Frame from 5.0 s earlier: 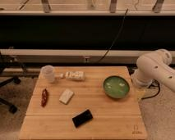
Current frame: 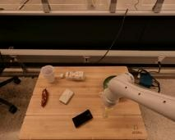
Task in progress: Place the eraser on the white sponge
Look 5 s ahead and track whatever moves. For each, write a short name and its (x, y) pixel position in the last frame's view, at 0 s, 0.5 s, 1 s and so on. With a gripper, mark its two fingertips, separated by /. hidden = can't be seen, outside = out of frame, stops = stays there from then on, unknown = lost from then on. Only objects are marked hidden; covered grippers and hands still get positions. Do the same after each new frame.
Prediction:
robot's right gripper: (103, 117)/(98, 98) (101, 118)/(96, 98) (98, 118)/(94, 99) (96, 119)/(92, 100) (93, 120)/(90, 101) (92, 120)/(88, 102) (90, 120)/(87, 102) (90, 120)/(86, 102) (86, 124)/(82, 106) (84, 125)/(81, 109) (82, 119)/(81, 114)

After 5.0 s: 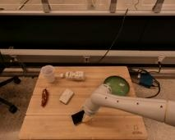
black eraser: (81, 116) (81, 114) (80, 111) (79, 108) (78, 105) (77, 102) (76, 100) (75, 97) (74, 94) (72, 94) (67, 94)
robot's right gripper: (82, 119)/(81, 114) (82, 116)/(81, 112) (82, 109)/(82, 107) (79, 102)/(79, 101) (77, 99)/(76, 98) (75, 97)/(75, 96) (74, 97)/(73, 96) (73, 95)/(73, 94) (74, 94)/(74, 93) (73, 94)/(72, 93) (68, 94)/(67, 93)

